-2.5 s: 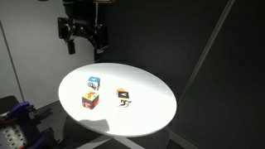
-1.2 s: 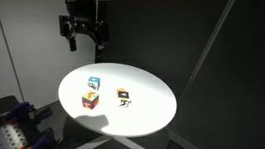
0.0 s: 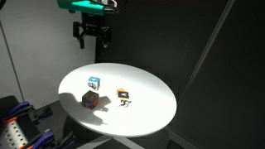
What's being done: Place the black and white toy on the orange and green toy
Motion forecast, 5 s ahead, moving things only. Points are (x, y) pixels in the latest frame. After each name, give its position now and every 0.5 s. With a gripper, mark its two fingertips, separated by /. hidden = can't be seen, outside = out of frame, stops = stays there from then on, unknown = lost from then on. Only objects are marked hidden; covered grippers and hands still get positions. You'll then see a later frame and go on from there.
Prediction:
gripper: (102, 53)/(83, 49) (110, 60)/(93, 56) (124, 66)/(107, 64) (133, 71)/(118, 70) (134, 72)/(119, 71) (133, 72)/(119, 72) (133, 76)/(118, 75) (133, 81)/(119, 81) (131, 85)/(118, 85) (132, 87)/(119, 88) (131, 90)/(118, 90)

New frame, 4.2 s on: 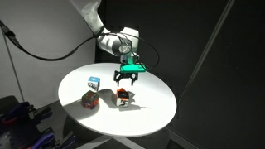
gripper: (131, 86)/(118, 86) (131, 88)/(119, 89) (130, 91)/(117, 92) (128, 93)/(115, 94) (127, 94)/(115, 94) (127, 94)/(114, 95) (125, 95)/(116, 96) (123, 95)/(120, 95) (122, 95)/(121, 95) (121, 93)/(121, 93) (118, 92)/(117, 92)

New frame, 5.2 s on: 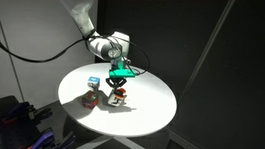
black and white soft cube: (116, 98) (111, 98) (111, 94) (108, 89) (101, 88) (96, 88) (91, 89) (90, 90) (91, 90) (94, 90) (96, 89)
gripper: (115, 92)/(115, 92) (110, 92)/(110, 92) (111, 88)/(110, 88) (107, 83)/(106, 83) (101, 79)/(100, 79) (95, 81)/(95, 81) (91, 83)/(90, 83) (89, 84)/(88, 84) (90, 85)/(90, 85) (94, 83)/(94, 83) (97, 83)/(96, 83)

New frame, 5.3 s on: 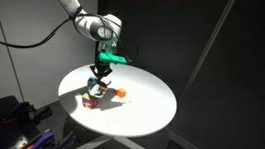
black and white soft cube: (98, 89) (101, 91) (103, 95) (104, 99) (106, 103) (108, 106) stops
gripper: (98, 83)/(98, 83) (102, 84)/(101, 84) (104, 88)/(104, 88) (105, 92)/(105, 92) (106, 94)/(104, 93) (114, 94)/(103, 91) (121, 91)/(107, 88) (113, 93)/(100, 88) (105, 92)/(92, 87) (99, 87)/(85, 82) (95, 81)/(79, 76)

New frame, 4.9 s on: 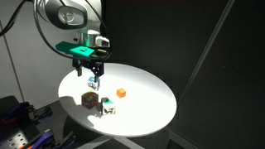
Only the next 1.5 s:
gripper: (95, 82)/(80, 76) (89, 75)/(73, 69) (87, 68)/(71, 62) (86, 67)/(71, 60)

